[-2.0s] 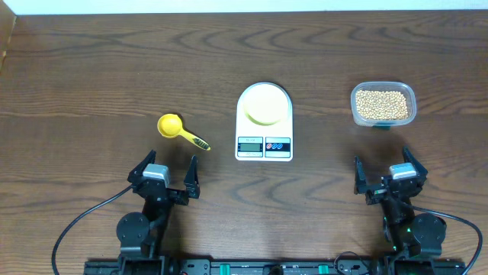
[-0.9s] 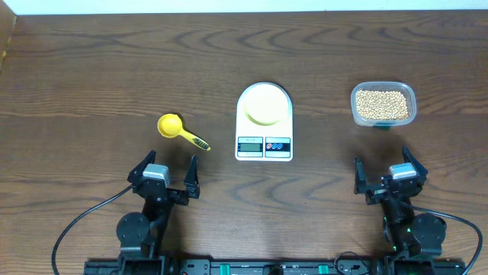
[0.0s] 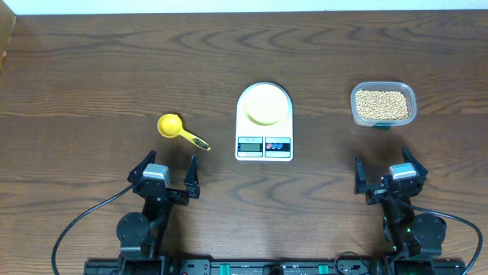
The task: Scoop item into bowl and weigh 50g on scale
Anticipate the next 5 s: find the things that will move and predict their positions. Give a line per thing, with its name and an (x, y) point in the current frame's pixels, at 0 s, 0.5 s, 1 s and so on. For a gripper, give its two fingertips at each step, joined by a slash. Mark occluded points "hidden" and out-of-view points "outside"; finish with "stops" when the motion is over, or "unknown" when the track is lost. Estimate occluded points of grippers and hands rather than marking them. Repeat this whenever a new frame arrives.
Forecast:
robot's left gripper: (156, 152)/(194, 158) (156, 152)/(194, 158) (156, 152)/(194, 158) (156, 152)/(194, 158) (156, 152)/(194, 158) (156, 152)/(194, 158) (156, 153)/(194, 157) (157, 153)/(193, 157) (157, 153)/(193, 157) (157, 157)/(194, 161) (152, 161)/(190, 164)

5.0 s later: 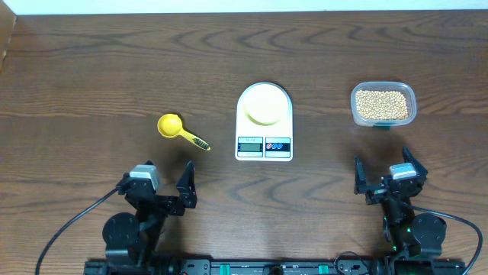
robot's left gripper: (152, 161)/(190, 164) (147, 151)/(187, 153) (149, 151)/(188, 151) (144, 149)/(185, 149) (151, 144)/(190, 140) (150, 143)/(188, 137) (151, 147)/(189, 141) (152, 153)/(190, 147) (137, 155)/(173, 138) (139, 159)/(174, 138) (131, 172)/(166, 147)

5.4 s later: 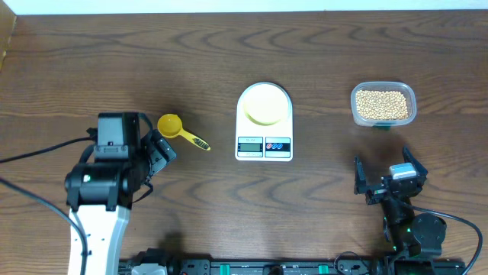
yellow measuring scoop: (181, 131) (181, 131) (181, 131) (181, 131) (181, 131) (181, 131) (181, 131) (183, 131) (182, 130) (176, 136) (171, 147)
robot's left gripper: (128, 170)/(163, 146) (135, 171)/(166, 145) (137, 170)/(165, 141) (138, 161)/(163, 134) (147, 146)/(165, 125) (157, 145)/(172, 127) (165, 134)/(168, 130) (171, 134)/(172, 133) (169, 133)/(170, 132) (158, 131)/(159, 130) (148, 155)/(149, 153)

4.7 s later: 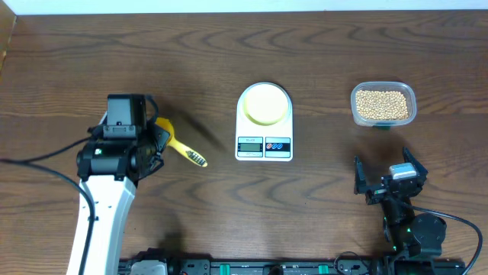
yellow measuring scoop: (173, 141) (169, 152) (169, 152) (169, 153) (169, 155) (169, 158) (177, 164) (187, 169) (194, 169) (207, 167) (207, 167)
robot's left gripper: (153, 142)/(154, 141) (147, 157)/(148, 155) (147, 157)/(148, 155) (147, 157)/(148, 156) (147, 158)/(148, 157) (147, 164)/(148, 163) (160, 173)/(160, 172) (169, 176)/(169, 175) (176, 177)/(177, 176) (189, 169)/(190, 168) (190, 169)/(190, 168)
robot's right gripper: (357, 157)/(400, 149) (357, 157)/(400, 149) (353, 156)/(382, 154) (342, 164)/(353, 163) (337, 161)/(353, 174) (322, 162)/(336, 172) (310, 177)/(323, 184) (302, 180)/(318, 187) (291, 181)/(309, 187) (282, 181)/(302, 187) (277, 172)/(297, 181)

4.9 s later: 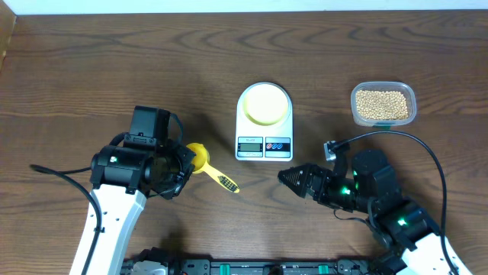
yellow measuring scoop: (207, 167) (207, 167) (207, 166) (209, 165) (214, 167) (218, 168) (221, 168) (230, 170) stops
robot's left gripper: (190, 169)/(190, 168) (190, 169)/(190, 168) (190, 169)/(190, 168) (190, 169)/(190, 168) (198, 172)/(198, 171) (201, 173)/(202, 172) (201, 173)/(201, 172) (211, 173)/(212, 172) stops
robot's right gripper: (279, 174)/(299, 183) (263, 174)/(280, 179) (254, 181)/(272, 182) (231, 184)/(248, 181) (223, 180)/(235, 178) (226, 173)/(235, 174) (226, 172)/(234, 173) (226, 171)/(233, 172) (228, 171)/(232, 172) stops

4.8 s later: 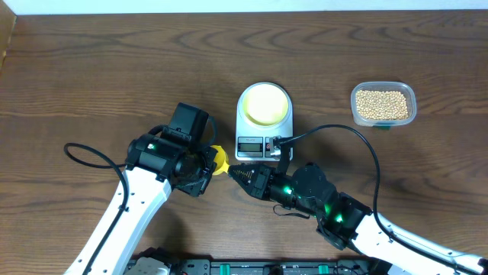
yellow measuring scoop: (227, 168) (227, 168) (226, 168) (225, 170) (225, 171) (226, 176) (238, 192) (255, 195) (278, 183) (301, 171) (331, 154)
robot's left gripper: (209, 172)/(210, 171) (208, 172)/(208, 170) (208, 172)/(208, 170) (207, 174)/(208, 173) (207, 175)/(208, 173) (205, 180)/(210, 168) (199, 183)/(209, 163) (196, 182)/(207, 161) (191, 180)/(203, 160) (154, 169)/(170, 143) (113, 151)/(122, 115)
robot's right gripper: (230, 169)/(233, 170) (230, 169)/(232, 170) (231, 169)/(231, 169) (231, 171)/(231, 171) (230, 173)/(230, 173) (230, 177)/(230, 177) (241, 196)/(241, 196) (262, 203)/(262, 203) (288, 212)/(288, 212) (301, 194)/(301, 194) (338, 162)/(338, 162)

